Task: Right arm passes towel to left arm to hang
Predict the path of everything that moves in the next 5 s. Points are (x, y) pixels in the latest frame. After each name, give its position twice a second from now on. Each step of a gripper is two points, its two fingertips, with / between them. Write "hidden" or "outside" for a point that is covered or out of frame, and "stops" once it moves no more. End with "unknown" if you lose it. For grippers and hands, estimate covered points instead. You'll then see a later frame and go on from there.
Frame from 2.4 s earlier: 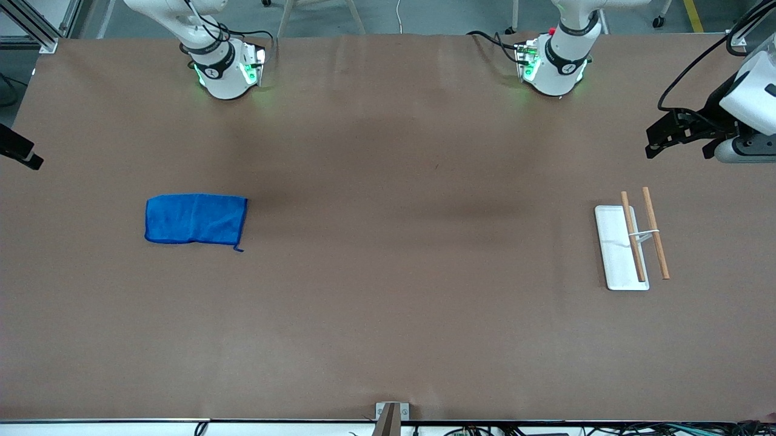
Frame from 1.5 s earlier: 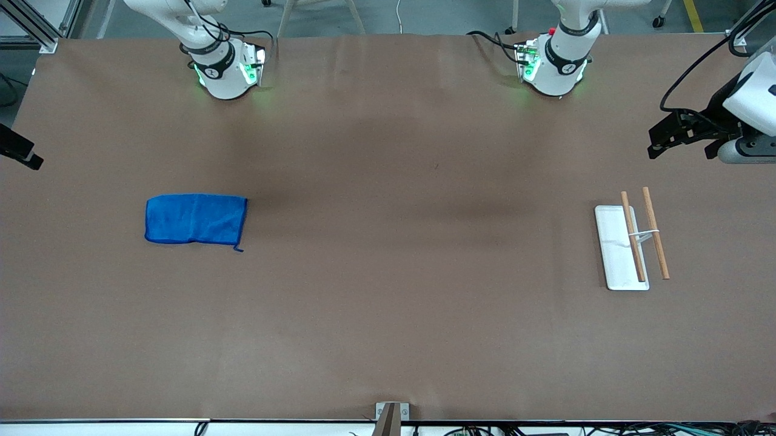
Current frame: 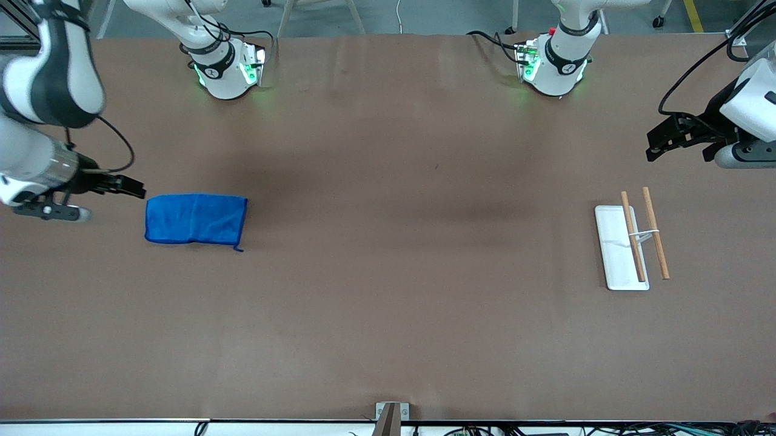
blue towel: (196, 219) (196, 219) (196, 219) (197, 220) (204, 220) (263, 214) (323, 208) (384, 179) (445, 138) (477, 118) (487, 114)
robot's left gripper: (652, 156)/(704, 156) (651, 157)/(703, 157) (650, 159)/(701, 159) (649, 159)/(701, 159) (649, 158)/(700, 159) (647, 159)/(698, 160) (640, 159)/(691, 161) (580, 148)/(617, 158) (535, 133)/(554, 153) (517, 127)/(522, 148) (510, 121)/(509, 143)
robot's right gripper: (105, 190)/(141, 194) (155, 210)/(187, 211) (172, 216)/(201, 215) (183, 217)/(198, 217) (189, 217)/(191, 217) (189, 211)/(191, 211) (289, 198)/(290, 197) (401, 171)/(403, 170) (457, 124)/(458, 123) (478, 99)/(479, 98) (487, 101)/(488, 101)

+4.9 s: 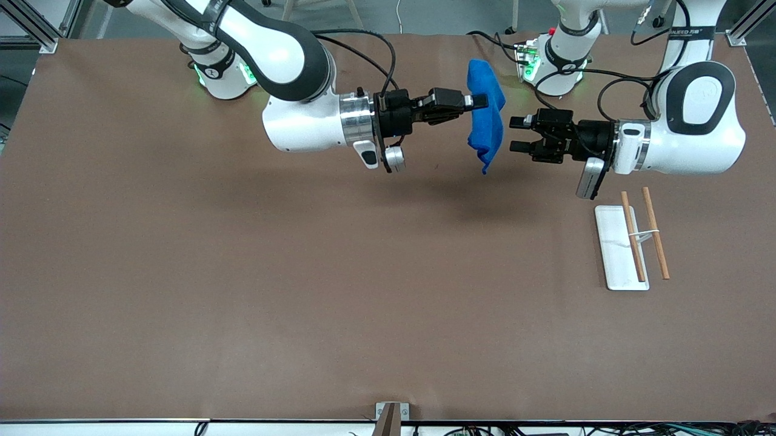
blue towel: (486, 114) (490, 116) (492, 117) (492, 117) (493, 117) (495, 115) (497, 116) (501, 118) (528, 138) (554, 158) (581, 178)
robot's left gripper: (510, 122)/(510, 144) (509, 120)/(506, 141) (512, 122)/(503, 143) (516, 133)/(510, 144) (513, 128)/(507, 142) (513, 129)/(506, 143) (512, 130)/(505, 141) (511, 135)/(510, 137) (522, 133)/(521, 134) (540, 138)/(540, 139) (571, 146)/(571, 146)
robot's right gripper: (486, 101)/(487, 100) (492, 101)/(493, 100) (493, 104)/(493, 103) (493, 105)/(493, 104) (493, 104)/(494, 104) (495, 103)/(496, 102) (499, 106)/(500, 105) (503, 105)/(503, 105) (502, 110)/(503, 109) (483, 142)/(492, 134) (412, 209)/(432, 192)

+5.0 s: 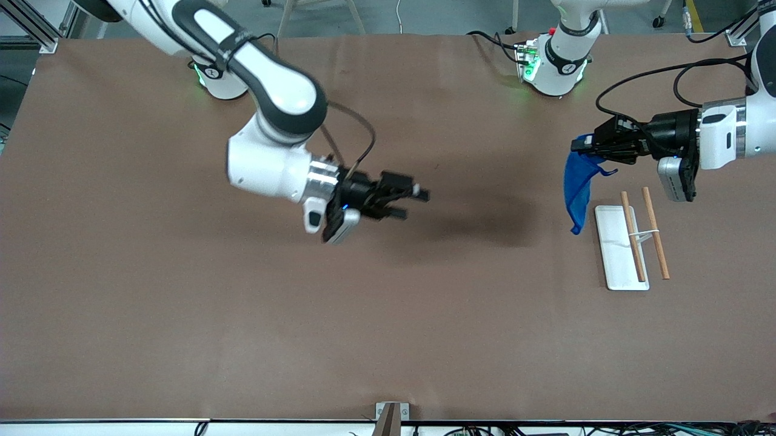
blue towel: (582, 179) (602, 201) (625, 214) (651, 220) (653, 224) (634, 226) stops
robot's left gripper: (573, 146)/(573, 146) (620, 168)/(620, 168) (672, 194)/(673, 195) (728, 197)/(729, 197) (710, 208)/(716, 209) (729, 218)/(765, 226) (698, 209)/(742, 214) (663, 175)/(712, 181) (690, 156)/(745, 162) (674, 153)/(727, 155) (671, 152)/(724, 152)
robot's right gripper: (406, 214)/(427, 197) (284, 261)/(316, 250) (147, 270)/(188, 273) (20, 198)/(67, 209) outside/(31, 161) outside/(31, 169) stops

